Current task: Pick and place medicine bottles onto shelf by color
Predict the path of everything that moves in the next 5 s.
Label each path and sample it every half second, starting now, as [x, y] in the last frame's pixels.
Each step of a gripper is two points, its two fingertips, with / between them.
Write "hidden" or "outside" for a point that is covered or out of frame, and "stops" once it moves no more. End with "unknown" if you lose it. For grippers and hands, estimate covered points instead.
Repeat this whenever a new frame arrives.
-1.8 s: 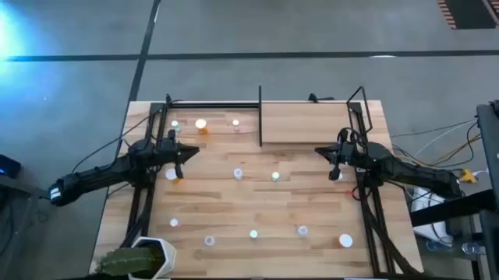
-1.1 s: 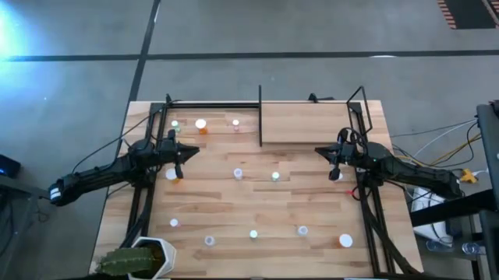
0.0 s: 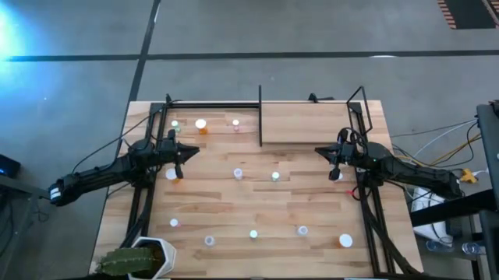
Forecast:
robot's left gripper: [201, 151]/[201, 152] [201, 151]/[201, 152] [201, 151]/[201, 152] [201, 151]/[201, 152] [201, 151]/[201, 152] [198, 143]/[198, 144] [203, 140]/[203, 141] [232, 151]/[232, 153] [234, 161]/[234, 163] [239, 165]/[239, 174] [240, 165]/[239, 178]

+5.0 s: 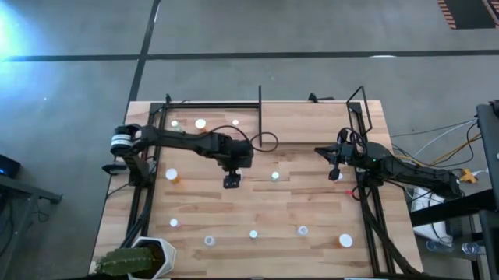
purple bottle with white cap: [238, 174] hidden hidden [268, 145] [280, 129] [282, 129] [278, 132] stops
robot's left gripper: [240, 165]/[239, 178] [239, 167]/[239, 177] [245, 167]/[244, 173] [273, 135]/[273, 141] [280, 122]/[281, 128] [280, 124]/[281, 129] [277, 128]/[277, 134] [277, 129]/[277, 134] [278, 129]/[277, 135] [279, 126]/[279, 134] [280, 118]/[280, 126]

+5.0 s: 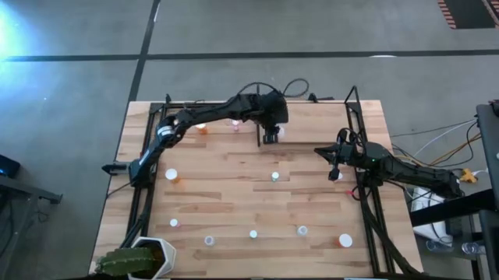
green bottle with white cap: [275, 177] [275, 177] [275, 177] [275, 177] [275, 177] [275, 177] [275, 177] [275, 177] [275, 176] [275, 176] [283, 151]
robot's left gripper: [280, 118]/[280, 126] [275, 119]/[275, 122] [233, 148]/[233, 149] [219, 156]/[219, 157] [217, 160]/[217, 160] stops
robot's right gripper: [313, 152]/[313, 151] [313, 152]/[313, 151] [313, 152]/[313, 152] [313, 151]/[313, 151] [314, 151]/[314, 151] [300, 173]/[300, 163] [280, 182]/[281, 167] [271, 180]/[273, 168] [272, 181]/[273, 173] [271, 178]/[271, 173] [285, 144]/[288, 140]

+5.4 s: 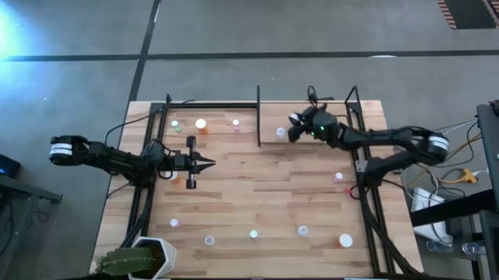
green bottle with white cap: [294, 119] [276, 105] stops
robot's right gripper: [290, 115]/[293, 113] [273, 102]/[276, 100] [276, 100]/[280, 98] [276, 101]/[282, 99] [276, 98]/[285, 94] [293, 119]/[296, 116] [305, 182]/[305, 182] [330, 227]/[332, 220] [342, 242]/[351, 230] [341, 246]/[348, 235] [345, 247]/[350, 237]

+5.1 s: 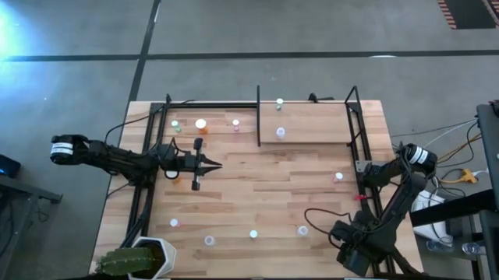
orange bottle with white cap: hidden [344, 241] hidden hidden hidden hidden hidden [316, 155] [310, 140] [304, 126] [298, 114]
robot's right gripper: [348, 246]/[352, 236] [366, 252]/[368, 247] [367, 255]/[370, 246] [355, 250]/[357, 235] [351, 251]/[351, 237] [349, 248]/[350, 238] [316, 218]/[319, 209] [317, 145]/[326, 138] [318, 144]/[324, 138] [292, 131]/[296, 124] [291, 117]/[296, 112]

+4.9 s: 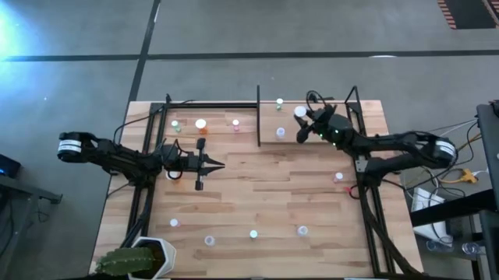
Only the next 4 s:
orange bottle with white cap: [299, 114] [293, 114] [286, 113] [283, 113] [283, 114] [283, 114] [282, 114] stops
robot's left gripper: [225, 165]/[225, 166] [225, 166]/[225, 166] [225, 166]/[225, 166] [225, 166]/[225, 166] [225, 166]/[225, 166] [225, 166]/[225, 166] [225, 165]/[225, 166] [225, 165]/[225, 166] [233, 173]/[233, 174]
robot's right gripper: [295, 114]/[300, 110] [280, 112]/[285, 108] [279, 112]/[284, 108] [279, 113]/[285, 109] [279, 112]/[287, 106] [289, 107]/[295, 103] [292, 109]/[292, 109] [287, 111]/[287, 111] [297, 121]/[297, 121]

